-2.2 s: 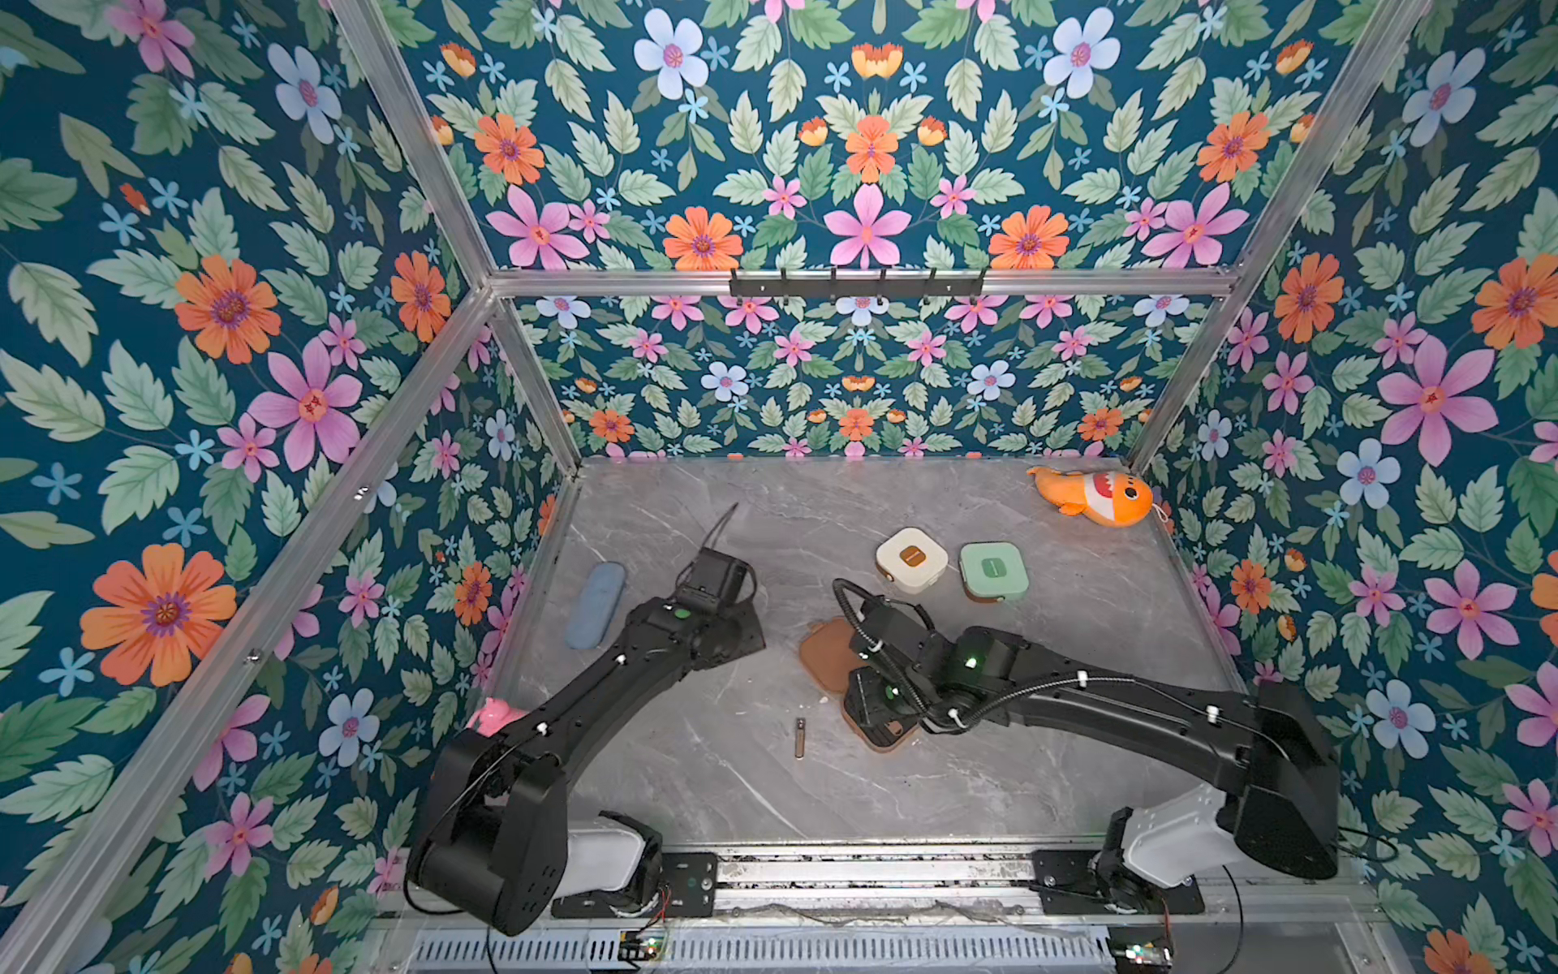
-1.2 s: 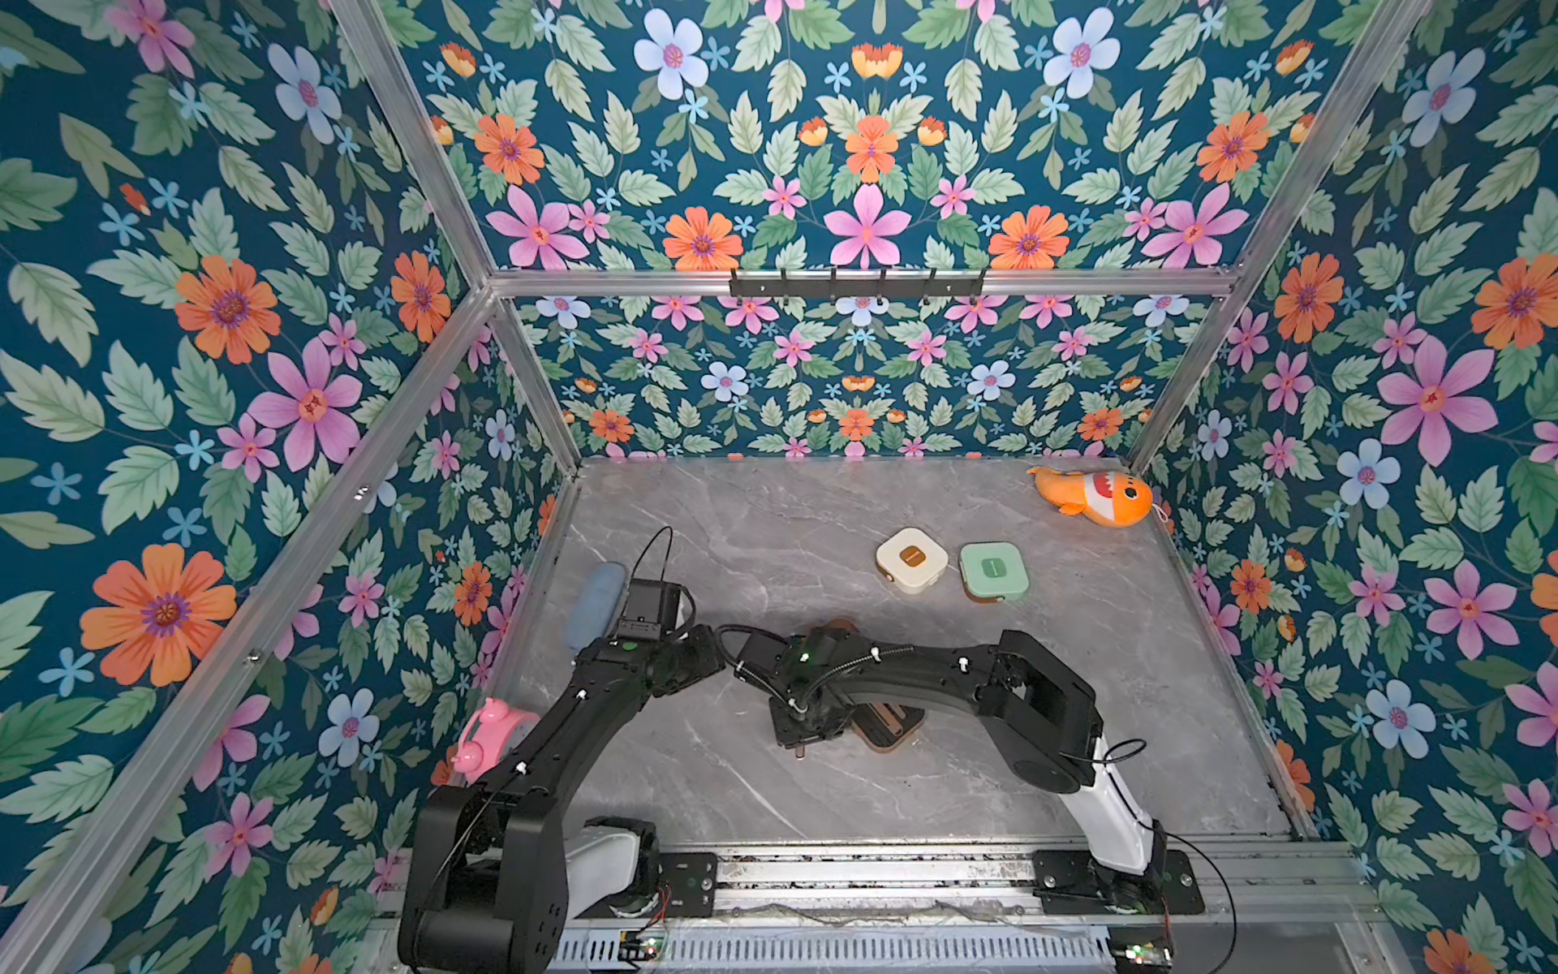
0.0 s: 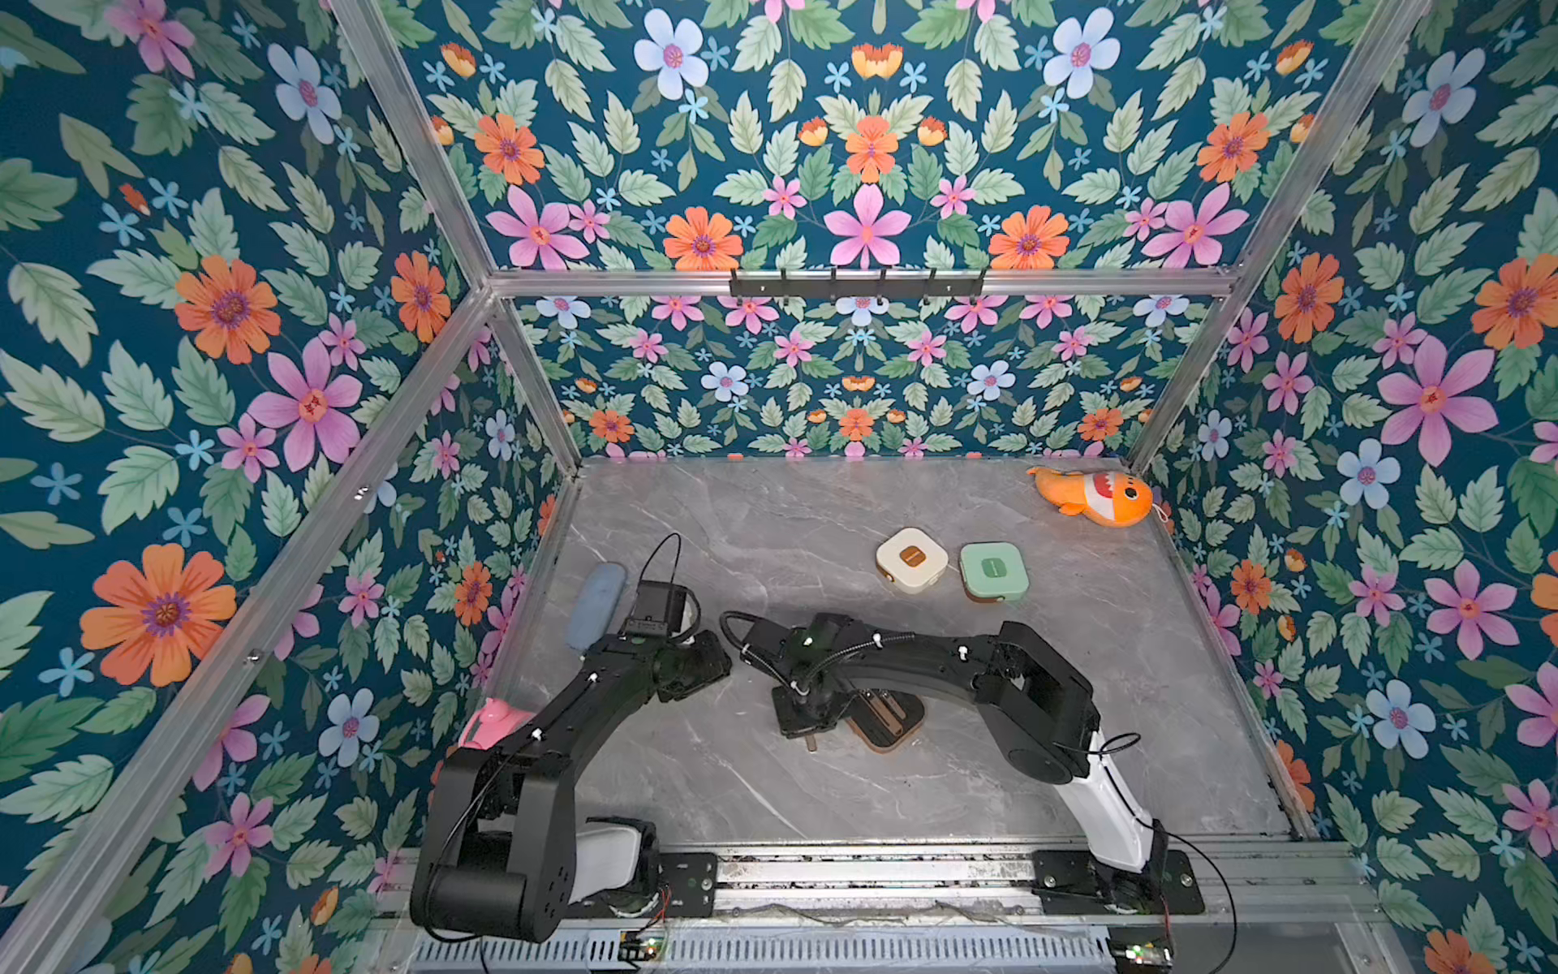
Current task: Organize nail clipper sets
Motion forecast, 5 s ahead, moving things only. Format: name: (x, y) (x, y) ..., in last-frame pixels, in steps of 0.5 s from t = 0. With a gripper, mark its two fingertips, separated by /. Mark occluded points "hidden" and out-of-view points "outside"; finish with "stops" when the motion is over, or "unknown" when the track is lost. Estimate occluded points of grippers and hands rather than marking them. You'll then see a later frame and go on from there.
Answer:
small metal nail clipper: (808, 733) (879, 716) (883, 712) (884, 711) (884, 711) (884, 711) (885, 710) stops
robot's left gripper: (708, 675)/(731, 663) (781, 669)/(806, 658) (835, 641)/(856, 629) (839, 619)/(859, 611) (861, 631)/(878, 624) (859, 642)/(874, 636) stops
robot's right gripper: (805, 727)/(811, 725) (858, 688)/(864, 687) (921, 680)/(927, 679) (907, 685)/(913, 684) (902, 691)/(907, 690) (904, 697)/(909, 696) (903, 701)/(909, 700) (905, 694)/(915, 692) (906, 688)/(918, 686) (903, 676)/(918, 674) (904, 667)/(923, 664)

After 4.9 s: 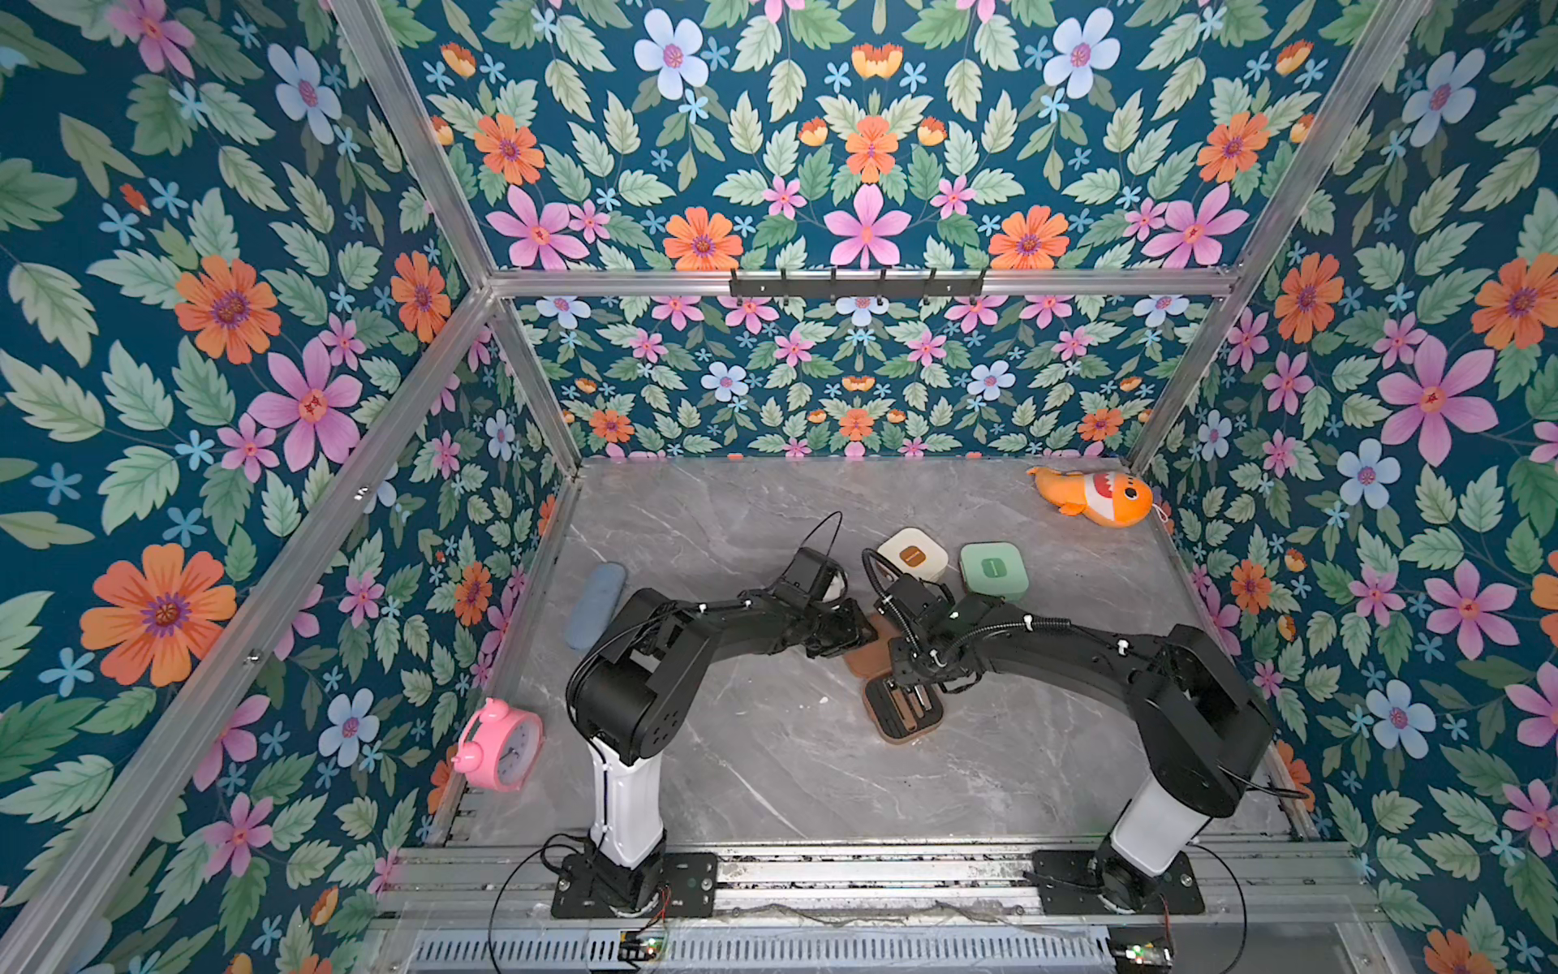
small metal nail clipper: (896, 706) (896, 706) (896, 706) (896, 706) (896, 706) (896, 705) (893, 701) (884, 689) (870, 682) hidden hidden
robot's left gripper: (862, 643)/(875, 637) (862, 643)/(875, 638) (862, 643)/(874, 638) (862, 643)/(874, 638) (844, 617)/(877, 604) (796, 641)/(823, 616) (827, 642)/(843, 622) (831, 614)/(849, 599) (848, 638)/(868, 626) (861, 647)/(880, 636) (864, 657)/(881, 651)
robot's right gripper: (903, 669)/(924, 666) (905, 669)/(914, 668) (909, 669)/(913, 669) (915, 678)/(917, 677) (906, 656)/(923, 654) (944, 719)/(964, 719) (933, 732)/(951, 734) (921, 703)/(939, 704) (898, 671)/(914, 673) (922, 646)/(947, 652) (897, 668)/(916, 674)

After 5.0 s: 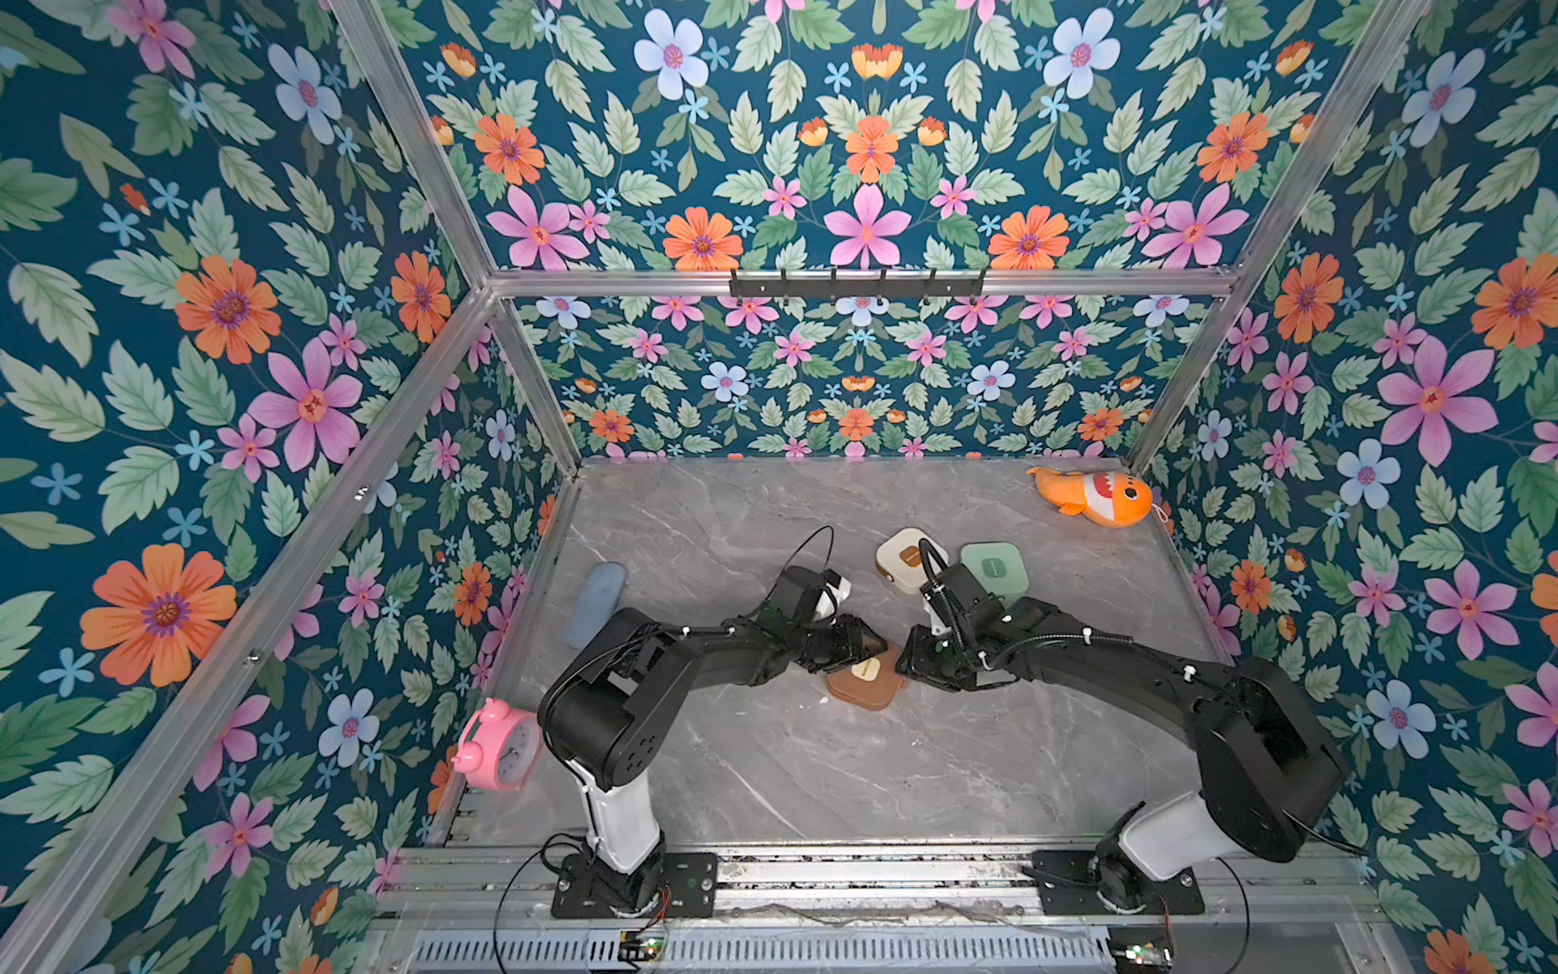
brown manicure case: (864, 674) (864, 674) (864, 674) (858, 673) (855, 668) (850, 667) (850, 667) (854, 672) (851, 660) (835, 614) (825, 587)
robot's left gripper: (864, 657)/(881, 651) (863, 658)/(879, 653) (863, 655)/(880, 649) (858, 655)/(876, 649) (797, 638)/(833, 630) (797, 644)/(831, 640) (830, 665)/(848, 664) (797, 639)/(831, 632) (745, 629)/(790, 618) (702, 615)/(754, 604) (659, 538)/(724, 528)
robot's right gripper: (897, 668)/(916, 674) (885, 670)/(901, 677) (886, 678)/(905, 686) (877, 675)/(895, 683) (873, 672)/(890, 680) (869, 670)/(887, 677) (866, 673)/(883, 680) (875, 657)/(906, 667) (869, 710)/(917, 703) (822, 637)/(863, 630) (857, 574)/(905, 571)

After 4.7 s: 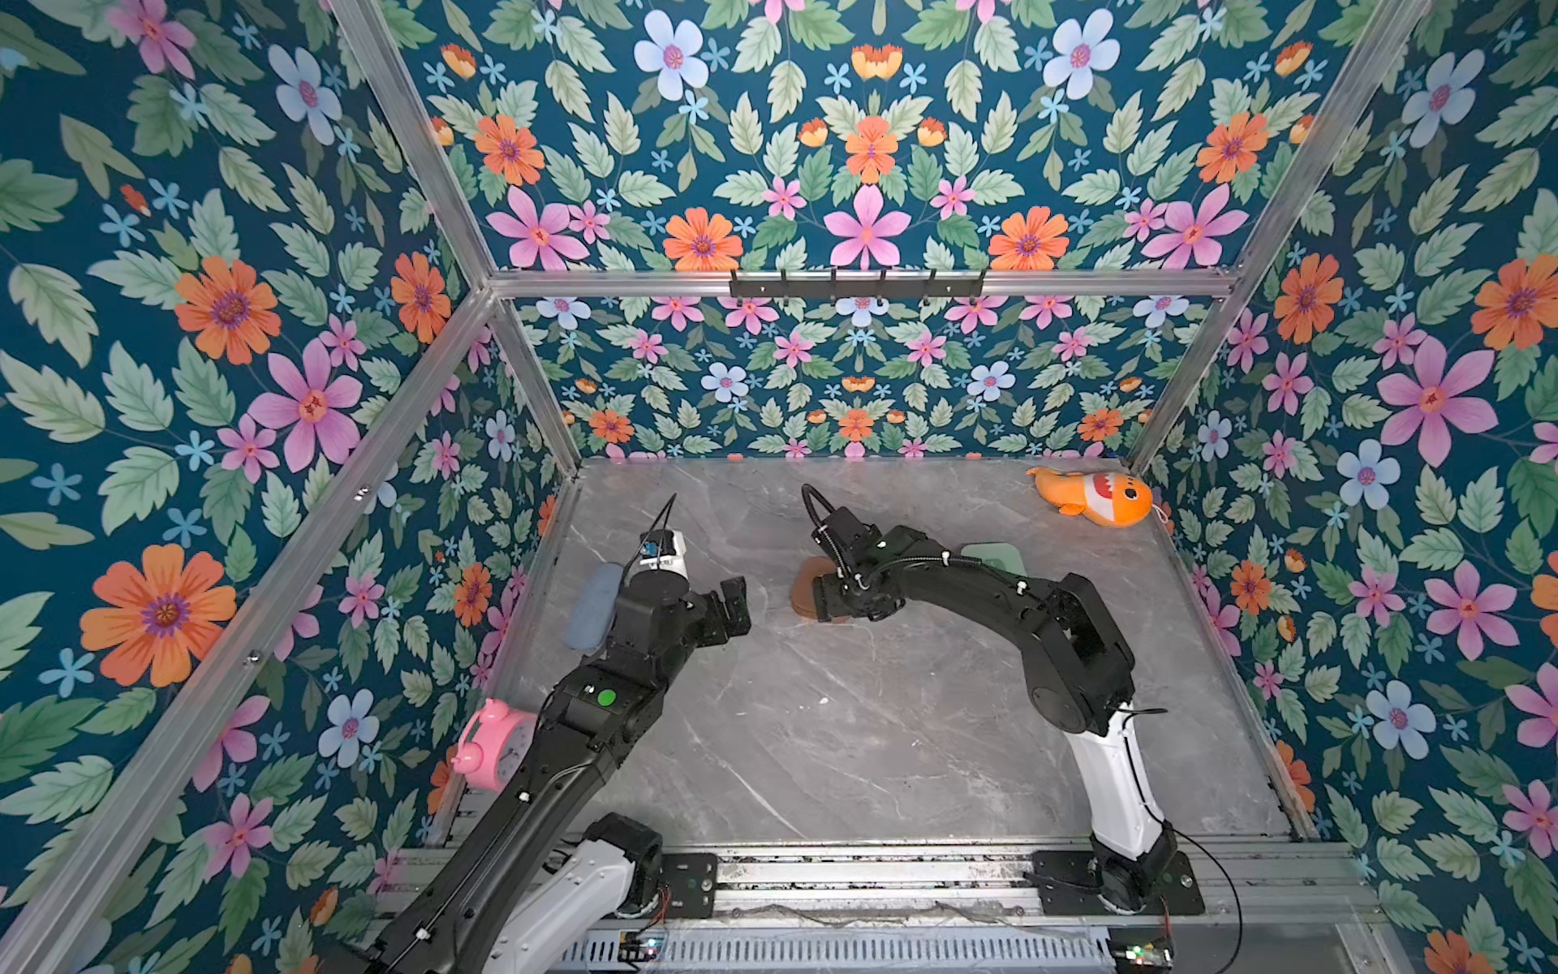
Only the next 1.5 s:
robot's left gripper: (681, 591)/(743, 582) (653, 524)/(720, 513) (602, 594)/(664, 578) (587, 612)/(646, 592)
robot's right gripper: (821, 608)/(864, 603) (907, 557)/(966, 554) (1069, 591)/(1133, 612) (1062, 618)/(1123, 633)

